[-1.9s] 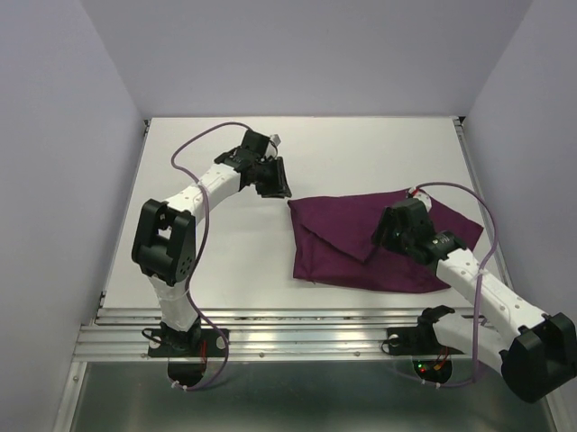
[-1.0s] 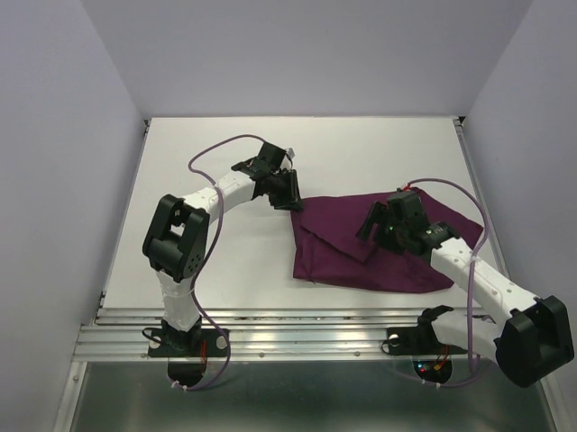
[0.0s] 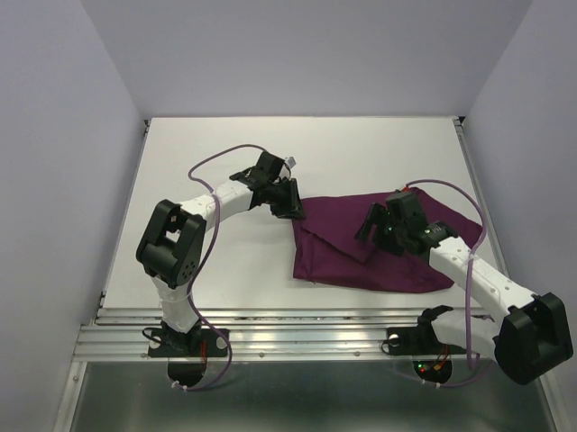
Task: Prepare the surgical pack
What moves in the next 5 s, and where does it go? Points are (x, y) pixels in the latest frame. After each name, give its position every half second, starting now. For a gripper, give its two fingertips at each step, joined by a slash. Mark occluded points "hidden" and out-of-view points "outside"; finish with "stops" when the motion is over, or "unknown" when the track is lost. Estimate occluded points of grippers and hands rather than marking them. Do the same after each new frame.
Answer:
left gripper: (306, 217)/(297, 218) (307, 216)/(300, 217) (308, 215)/(303, 216) (308, 215)/(304, 216) (310, 214)/(305, 215) (310, 215)/(306, 217) (310, 228)/(305, 230) (300, 231)/(296, 233) (278, 213)/(273, 215) (269, 217)/(264, 219) (270, 219)/(265, 220)
right gripper: (355, 238)/(378, 248) (352, 246)/(368, 255) (349, 255)/(359, 262) (347, 259)/(355, 266) (353, 258)/(358, 262) (357, 252)/(361, 254) (359, 257)/(363, 259) (350, 263)/(354, 265) (323, 260)/(327, 262) (305, 262)/(309, 264) (303, 257)/(307, 259)

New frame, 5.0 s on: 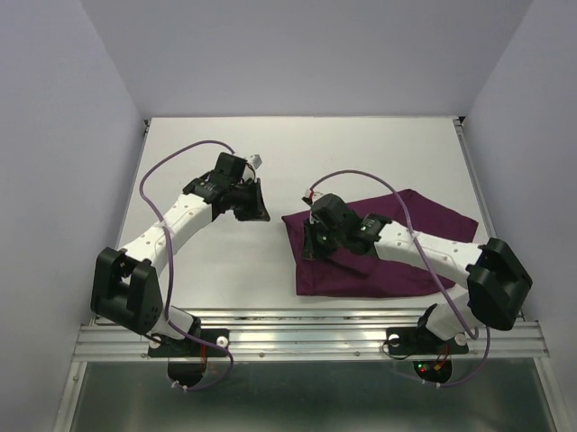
purple surgical drape: (380, 247) (381, 247) (382, 246) (384, 245) (385, 244) (378, 233) (367, 219) (362, 214) stops
left gripper: (270, 219)/(265, 220) (269, 218)/(264, 220) (273, 223)/(269, 224) (280, 231)/(276, 232) (287, 239)/(283, 240) (293, 235)/(290, 236) (289, 219)/(286, 220) (283, 211)/(280, 212) (278, 221)/(274, 222) (274, 226)/(270, 227) (273, 210)/(269, 211)
right gripper: (303, 257)/(307, 259) (298, 268)/(302, 269) (314, 262)/(319, 264) (345, 247)/(350, 249) (376, 231)/(380, 234) (361, 233)/(365, 236) (353, 216)/(357, 219) (357, 211)/(362, 214) (362, 231)/(369, 235) (390, 208)/(402, 216) (428, 191)/(439, 200)

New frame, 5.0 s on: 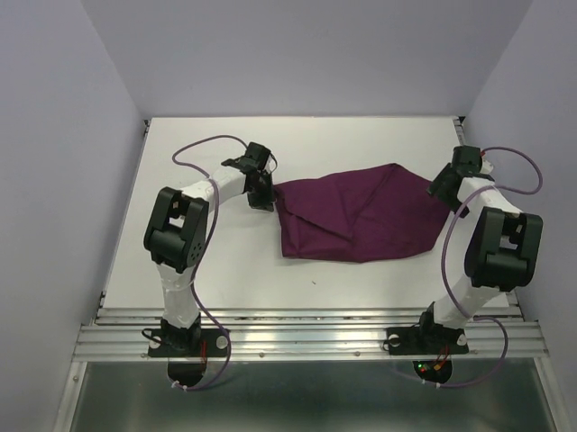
purple surgical drape: (362, 214) (362, 214) (361, 214) (351, 213) (336, 213) (332, 214) (332, 214) (337, 214) (342, 216) (342, 218) (334, 219)
left gripper: (273, 210)/(270, 211) (272, 210)/(268, 211) (274, 208)/(270, 209) (284, 206)/(280, 207) (296, 208)/(292, 209) (296, 210)/(293, 211) (296, 213)/(293, 214) (307, 218)/(303, 220) (312, 218)/(308, 220) (292, 210)/(289, 212) (261, 198)/(258, 201)
right gripper: (427, 191)/(439, 200) (436, 196)/(444, 204) (437, 199)/(441, 204) (396, 172)/(398, 176) (327, 158)/(330, 161) (306, 162)/(309, 166) (302, 164)/(306, 167) (296, 168)/(300, 171) (294, 178)/(298, 181) (289, 186)/(293, 189) (275, 203)/(284, 206)

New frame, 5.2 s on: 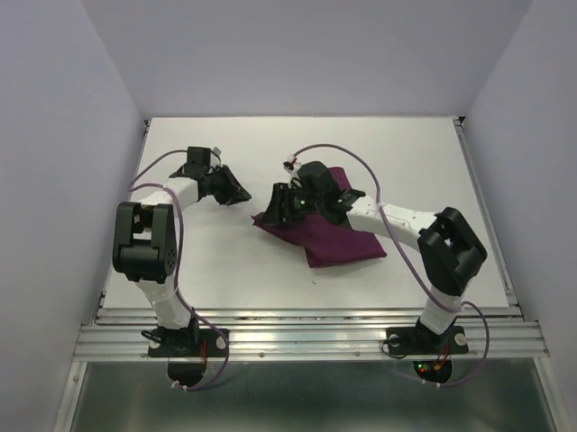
left gripper: (252, 196)/(248, 200) (264, 219)/(253, 226) (292, 231)/(280, 241) (294, 240)/(289, 245) (290, 246)/(286, 249) (272, 233)/(268, 236) (274, 223)/(270, 226) (286, 210)/(283, 213) (293, 201)/(290, 203) (298, 210)/(294, 213) (296, 205)/(292, 207)
right gripper: (261, 221)/(278, 224) (292, 194)/(306, 201) (330, 221)/(337, 224) (318, 244)/(324, 247) (317, 254)/(323, 255) (308, 217)/(314, 219) (304, 209)/(310, 211) (307, 206)/(314, 209) (314, 224)/(320, 225) (314, 252)/(320, 254) (322, 259)/(327, 261)

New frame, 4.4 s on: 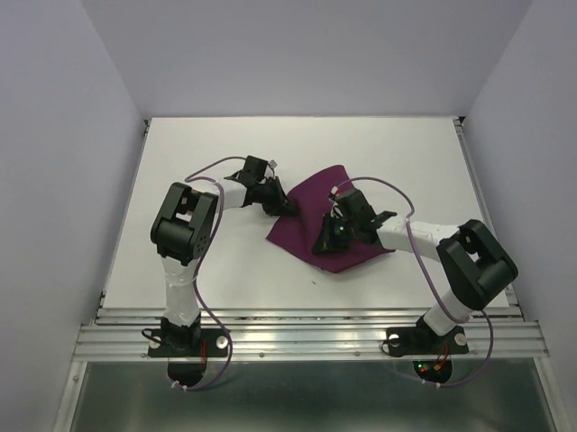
left gripper: (298, 212)/(295, 214) (296, 206)/(293, 208) (294, 200)/(291, 203) (299, 207)/(296, 209) (306, 217)/(302, 219) (299, 213)/(295, 217) (283, 202)/(280, 208) (266, 190)/(264, 198) (265, 197)/(264, 205) (272, 202)/(271, 210) (283, 209)/(280, 214)
right gripper: (313, 251)/(318, 253) (320, 258)/(326, 259) (328, 264)/(333, 266) (346, 245)/(351, 247) (367, 219)/(372, 222) (361, 207)/(368, 211) (337, 204)/(348, 207) (314, 201)/(327, 204) (309, 210)/(323, 214) (310, 215)/(321, 219) (313, 219)/(320, 222)

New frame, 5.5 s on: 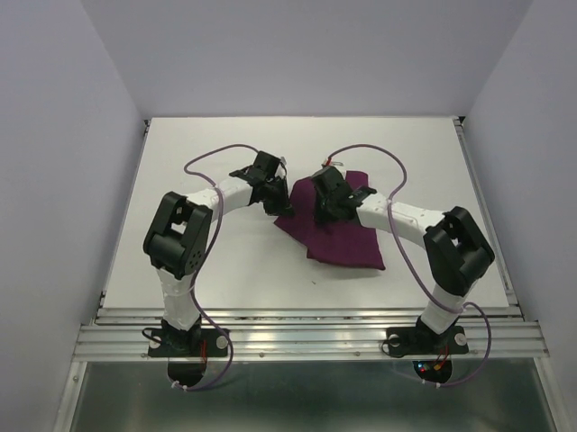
left gripper: (294, 212)/(290, 216) (304, 219)/(299, 223) (288, 221)/(284, 224) (287, 214)/(282, 218) (286, 210)/(281, 213) (291, 213)/(287, 217) (297, 217)/(292, 220) (297, 217)/(292, 220) (294, 200)/(289, 203) (296, 204)/(291, 207) (294, 199)/(289, 202)
right gripper: (316, 221)/(320, 223) (316, 216)/(320, 218) (310, 220)/(316, 222) (309, 226)/(314, 228) (308, 233)/(313, 235) (311, 245)/(316, 247) (314, 257)/(318, 259) (314, 266)/(319, 268) (310, 239)/(316, 241) (312, 227)/(318, 229) (305, 229)/(314, 231)

